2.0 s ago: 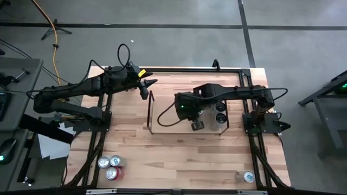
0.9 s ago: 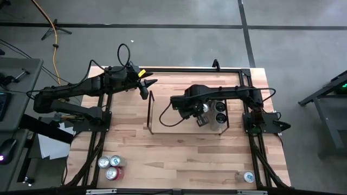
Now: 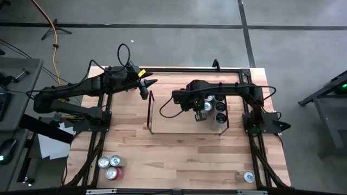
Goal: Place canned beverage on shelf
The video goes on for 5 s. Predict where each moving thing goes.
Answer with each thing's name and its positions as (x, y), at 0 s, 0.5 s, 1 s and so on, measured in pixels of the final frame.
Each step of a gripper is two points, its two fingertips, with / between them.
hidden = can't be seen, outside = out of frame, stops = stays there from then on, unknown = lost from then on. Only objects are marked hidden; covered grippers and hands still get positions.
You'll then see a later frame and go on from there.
robot's left gripper: (153, 74)/(156, 79) (153, 74)/(156, 78) (149, 75)/(151, 80) (152, 82)/(153, 87) (152, 82)/(153, 86) (152, 82)/(153, 86) (152, 81)/(153, 86) (152, 81)/(153, 86) (152, 84)/(153, 89) (148, 90)/(147, 94) (150, 105)/(146, 111)
robot's right gripper: (199, 108)/(199, 108) (195, 105)/(195, 105) (195, 88)/(195, 88) (189, 86)/(189, 86) (189, 86)/(189, 86) (189, 86)/(189, 86) (190, 88)/(190, 88) (190, 90)/(190, 90) (190, 90)/(190, 90) (191, 91)/(191, 91) (193, 94)/(193, 94)

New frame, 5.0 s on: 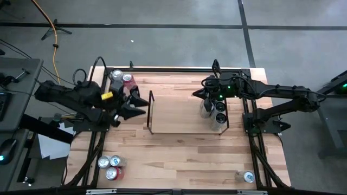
slim silver can with blue tab: (118, 161) (118, 161) hidden hidden hidden hidden hidden hidden hidden (147, 123) (162, 110)
robot's left gripper: (150, 105)/(146, 111) (149, 124)/(144, 135) (116, 139)/(120, 148) (109, 153)/(115, 161) (112, 156)/(118, 163) (112, 158)/(118, 164) (113, 158)/(119, 165) (114, 158)/(120, 165) (115, 158)/(118, 165) (132, 127)/(135, 132) (157, 99)/(159, 106)
robot's right gripper: (193, 94)/(193, 94) (193, 94)/(193, 94) (194, 92)/(194, 92) (196, 94)/(196, 94) (196, 94)/(196, 94) (197, 94)/(197, 94) (197, 94)/(197, 94) (197, 94)/(197, 94) (197, 92)/(197, 92) (196, 91)/(196, 91) (191, 81)/(191, 81)

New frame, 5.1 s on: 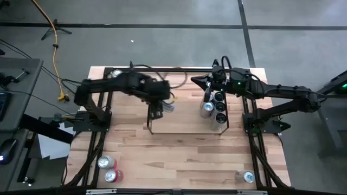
slim silver can with blue tab: (165, 107) (170, 116) hidden hidden hidden (170, 118) stops
robot's left gripper: (160, 99)/(161, 106) (167, 110)/(167, 117) (169, 111)/(169, 118) (168, 112)/(169, 120) (168, 108)/(168, 119) (161, 100)/(162, 112) (158, 101)/(159, 113) (148, 100)/(150, 111) (152, 100)/(155, 111) (160, 111)/(160, 112) (160, 117)/(160, 117)

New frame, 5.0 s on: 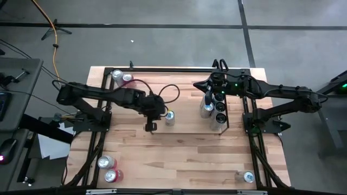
slim silver can with blue tab: (170, 118) (172, 118) (177, 117) (183, 117) (186, 117) (185, 120) (183, 123) (183, 122) (183, 122) (185, 121) (186, 119)
robot's left gripper: (160, 117)/(160, 117) (166, 118)/(166, 118) (179, 117)/(179, 117) (169, 103)/(169, 103) (149, 81)/(149, 81) (153, 88)/(153, 88) (157, 91)/(157, 91) (159, 98)/(159, 98) (170, 124)/(170, 124) (177, 128)/(177, 128) (181, 117)/(181, 117)
robot's right gripper: (194, 84)/(194, 84) (194, 85)/(194, 85) (194, 85)/(194, 85) (191, 102)/(191, 102) (191, 105)/(191, 105) (190, 113)/(190, 113) (190, 121)/(190, 121) (189, 127)/(189, 127) (200, 102)/(200, 102) (202, 99)/(202, 99) (202, 99)/(202, 99)

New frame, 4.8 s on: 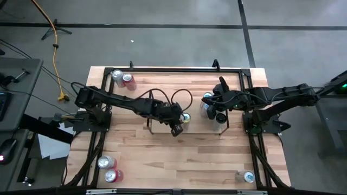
slim silver can with blue tab: (185, 120) (188, 118) (190, 116) (196, 119) (199, 120) (200, 120) (202, 120) (204, 120) (207, 119) stops
robot's left gripper: (180, 122)/(180, 122) (183, 112)/(183, 112) (184, 109)/(184, 109) (191, 115)/(191, 115) (190, 117)/(190, 117) (192, 119)/(192, 119) (197, 121)/(197, 121) (200, 122)/(200, 122) (201, 117)/(201, 117) (183, 113)/(183, 113) (146, 91)/(146, 91)
robot's right gripper: (202, 99)/(202, 99) (202, 99)/(202, 99) (202, 99)/(202, 99) (203, 98)/(203, 98) (203, 98)/(203, 98) (203, 98)/(203, 98) (203, 97)/(203, 97) (203, 97)/(203, 97) (203, 96)/(203, 96) (200, 93)/(200, 93) (198, 91)/(198, 91)

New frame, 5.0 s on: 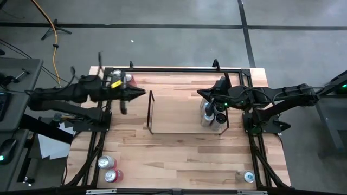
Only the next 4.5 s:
robot's left gripper: (146, 91)/(146, 91) (138, 88)/(138, 88) stops
robot's right gripper: (198, 91)/(198, 91) (198, 91)/(198, 91) (198, 91)/(198, 91) (198, 91)/(198, 91) (196, 96)/(197, 93) (198, 111)/(199, 102) (229, 164)/(240, 158) (241, 177)/(254, 171) (242, 183)/(252, 176) (236, 177)/(242, 170)

